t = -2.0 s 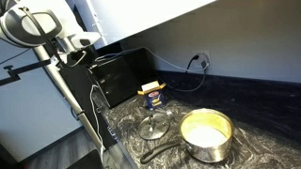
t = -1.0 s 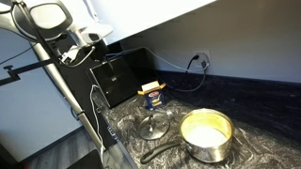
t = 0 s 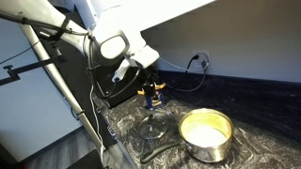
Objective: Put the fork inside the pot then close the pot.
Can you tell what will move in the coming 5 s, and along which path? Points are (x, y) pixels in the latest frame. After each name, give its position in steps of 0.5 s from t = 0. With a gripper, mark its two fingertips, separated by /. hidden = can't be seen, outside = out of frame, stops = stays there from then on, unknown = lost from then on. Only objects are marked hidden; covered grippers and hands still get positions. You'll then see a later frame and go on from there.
metal fork: (175, 120) (175, 120) (175, 120) (175, 120) (175, 120) (175, 120) (175, 120) (172, 116) (169, 111) (166, 108) (175, 106)
gripper: (157, 99)/(159, 85) (159, 107)/(164, 93) (166, 119)/(173, 105) (171, 125)/(179, 112) (174, 128)/(182, 115) (176, 133)/(185, 120) (180, 128)/(185, 122) (181, 123)/(182, 121) (171, 108)/(172, 107) (169, 109)/(170, 107) (179, 106)/(181, 103)

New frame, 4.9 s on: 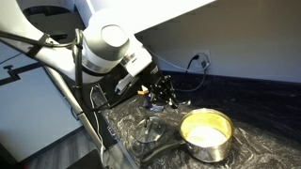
metal fork: (170, 106) (190, 107) (210, 111) (210, 119) (210, 127) (210, 133) stops
gripper: (175, 107)/(176, 104) (195, 108)/(196, 105) (213, 112)/(214, 109) (217, 121)/(218, 118) (214, 128)/(215, 122) (206, 128)/(211, 113) (209, 136)/(217, 117) (210, 140)/(219, 122) (215, 141)/(222, 125) (218, 139)/(224, 126) (221, 138)/(226, 127)

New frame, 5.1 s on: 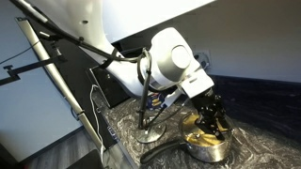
metal fork: (210, 133) (209, 134) (210, 125) (207, 123) (206, 122) (207, 124) (217, 128) (229, 123) (225, 120) (217, 120) (211, 128)
gripper: (221, 139)/(226, 128) (224, 135)/(225, 131) (221, 122)/(222, 119) (216, 114)/(216, 111) (215, 114)/(215, 111) (215, 116)/(215, 113) (224, 121)/(224, 118) (236, 112)/(237, 109) (231, 112)/(231, 109) (224, 112)/(224, 109) (218, 121)/(218, 119)

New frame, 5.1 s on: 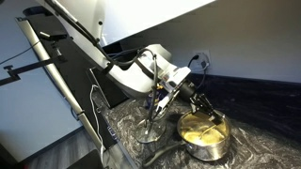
metal fork: (210, 129) (216, 116) (221, 104) (220, 95) (220, 104) (234, 128) (258, 163) hidden hidden hidden hidden
gripper: (218, 123)/(218, 120) (225, 112)/(225, 109) (228, 95)/(227, 92) (223, 79)/(223, 76) (225, 94)/(225, 90) (244, 120)/(246, 113) outside/(273, 164) outside outside outside outside/(266, 135)

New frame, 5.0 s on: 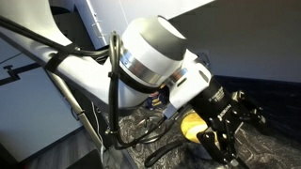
gripper: outside/(266, 135) (212, 121)/(215, 96) (177, 104)/(175, 89) (157, 100)/(152, 91) (145, 105)/(136, 99) (146, 107)/(135, 103) (150, 112)/(135, 111) (153, 117)/(138, 118) (153, 119)/(140, 120) (150, 122)/(146, 122) (149, 120)/(147, 120)

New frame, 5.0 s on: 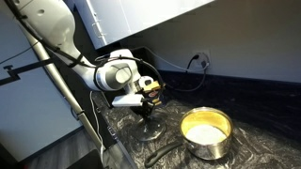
glass lid with black handle: (150, 128) (153, 118) (170, 114) (176, 115) (185, 118) (194, 115) (202, 117) (204, 120) (205, 122) (204, 124) (205, 125)
gripper: (149, 120)/(147, 120) (152, 110)/(150, 110) (169, 105)/(166, 104) (175, 105)/(172, 104) (183, 110)/(180, 108) (193, 105)/(190, 103) (201, 108)/(199, 106) (204, 111)/(202, 109) (205, 113)/(203, 111) (203, 115)/(201, 113) (208, 118)/(200, 108)

